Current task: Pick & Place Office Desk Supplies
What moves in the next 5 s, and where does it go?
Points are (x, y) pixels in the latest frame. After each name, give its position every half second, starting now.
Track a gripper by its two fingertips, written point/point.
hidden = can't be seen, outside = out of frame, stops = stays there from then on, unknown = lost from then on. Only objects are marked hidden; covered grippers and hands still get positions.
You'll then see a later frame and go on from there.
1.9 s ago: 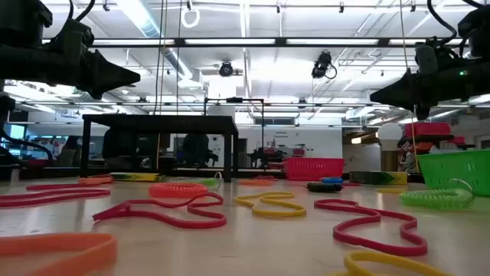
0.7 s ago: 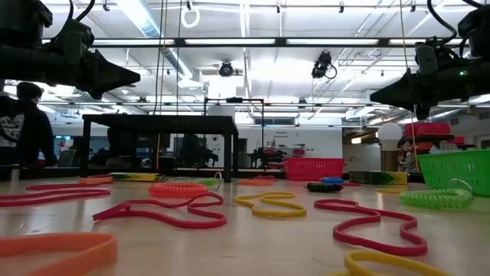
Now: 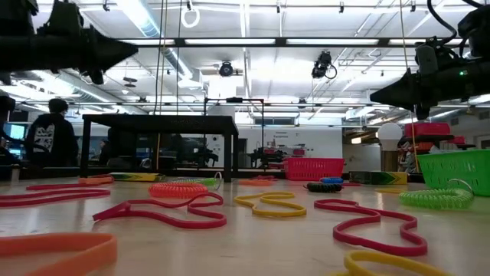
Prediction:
robot's left gripper: (138, 48)/(137, 46) (131, 43)/(131, 40) (136, 38)/(136, 38) (154, 41)/(155, 39) (174, 33)/(174, 33) (179, 53)/(179, 52) (189, 61)/(190, 61) stops
robot's right gripper: (371, 98)/(371, 98) (371, 98)/(371, 98) (371, 98)/(371, 98) (370, 97)/(371, 98) (371, 66)/(371, 67) (367, 56)/(367, 56) (406, 116)/(407, 117) (429, 142)/(419, 143) (429, 142)/(420, 145) (428, 143)/(416, 148) (453, 168)/(444, 170)

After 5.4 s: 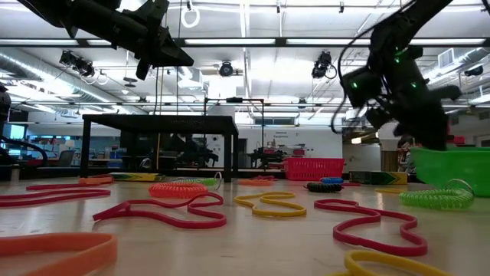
green plastic basket: (456, 171) (327, 107) (273, 143) (254, 156) (239, 167) (239, 167) (239, 167) (229, 159) (218, 85) (192, 51) (149, 87)
robot's left gripper: (193, 63)/(193, 62) (193, 62)/(193, 62) (193, 62)/(194, 61) (190, 59)/(190, 58) (179, 61)/(179, 60) (200, 107)/(190, 104) (201, 143)/(186, 147) (203, 159)/(199, 160) (210, 49)/(210, 49) (188, 38)/(188, 38) (137, 78)/(137, 78)
robot's right gripper: (436, 157)/(436, 157) (337, 115)/(337, 115) (297, 145)/(298, 146) (268, 143)/(273, 148) (297, 105)/(298, 106) (329, 87)/(329, 88) (331, 81)/(331, 81) (328, 80)/(328, 80) (328, 79)/(328, 80) (321, 71)/(321, 71) (316, 69)/(316, 69)

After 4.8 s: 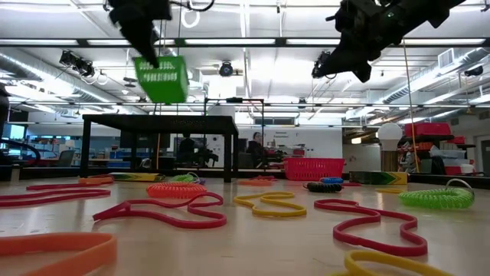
green plastic basket: (162, 79) (135, 97) (134, 103) (132, 103) stops
robot's left gripper: (155, 69)/(155, 69) (127, 93)/(127, 93) (125, 97)/(124, 98) (123, 98)/(123, 98) (121, 99)/(119, 99) (122, 95)/(119, 95) (131, 82)/(133, 80) (137, 104)/(137, 103) (144, 101)/(144, 101) (151, 109)/(152, 109) (151, 105)/(151, 105)
robot's right gripper: (319, 71)/(319, 71) (312, 64)/(313, 65) (312, 64)/(313, 65) (312, 64)/(313, 65) (312, 64)/(313, 65) (312, 64)/(313, 64) (311, 62)/(312, 66) (310, 61)/(310, 62) stops

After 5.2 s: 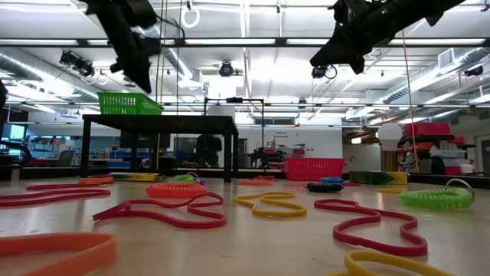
red plastic basket: (314, 169) (314, 169) (314, 169) (314, 169) (315, 169) (318, 151) (285, 126) (241, 131) (232, 150) (224, 165) (225, 167)
robot's left gripper: (152, 89)/(152, 89) (171, 59)/(172, 58) (200, 46)/(200, 46) (208, 39)/(208, 39) (208, 41)/(208, 40) (209, 42)/(209, 42) (208, 44)/(208, 43) (207, 48)/(207, 47) (206, 50)/(206, 49) (203, 51)/(203, 50) (203, 46)/(203, 45)
robot's right gripper: (312, 64)/(312, 64) (337, 92)/(337, 92) (353, 102)/(353, 103) (314, 142)/(315, 141) (308, 162)/(308, 161) (311, 151)/(311, 151) (294, 101)/(293, 101) (269, 144)/(268, 143) (274, 160)/(273, 160) (269, 161)/(253, 151) (276, 90)/(270, 83)

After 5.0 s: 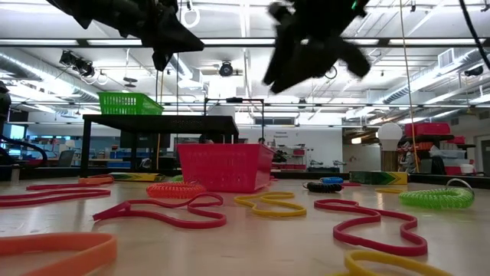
red plastic basket: (225, 167) (225, 167) (225, 167) (225, 167) (225, 167) (225, 167) (226, 167) (237, 98) (215, 77) (192, 88) (181, 100)
robot's left gripper: (203, 46)/(203, 45) (196, 45)/(196, 45) (191, 70)/(190, 67) (185, 75)/(184, 65) (208, 110)/(207, 103) (229, 130)/(226, 129) (221, 161)/(217, 163) (239, 79)/(239, 79) (213, 37)/(213, 36) (185, 76)/(185, 76) (176, 95)/(176, 95)
robot's right gripper: (276, 90)/(270, 83) (309, 100)/(309, 100) (312, 69)/(312, 70) (314, 88)/(314, 88) (315, 101)/(316, 101) (316, 101)/(316, 101) (315, 100)/(315, 100) (313, 98)/(314, 98) (312, 95)/(312, 95) (310, 93)/(310, 93) (304, 85)/(305, 86)

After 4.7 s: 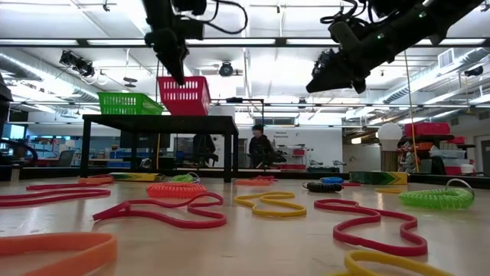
red plastic basket: (185, 96) (179, 103) (177, 103) (177, 106) (177, 106) (177, 106) (177, 106) (176, 106) (171, 105) stops
robot's left gripper: (182, 85)/(182, 85) (176, 95)/(176, 95) (175, 95)/(175, 95) (175, 94)/(174, 94) (179, 76)/(179, 75) (166, 94)/(166, 94) (164, 96)/(164, 96) (154, 102)/(154, 102) (169, 81)/(169, 81) (208, 52)/(208, 51) (217, 52)/(217, 52)
robot's right gripper: (307, 89)/(307, 89) (304, 86)/(305, 86) (304, 85)/(304, 85) (304, 85)/(304, 85) (303, 85)/(304, 85) (303, 84)/(303, 85) (301, 81)/(302, 82) (301, 80)/(301, 81) (303, 81)/(303, 82) (354, 104)/(354, 104) (488, 109)/(472, 117)

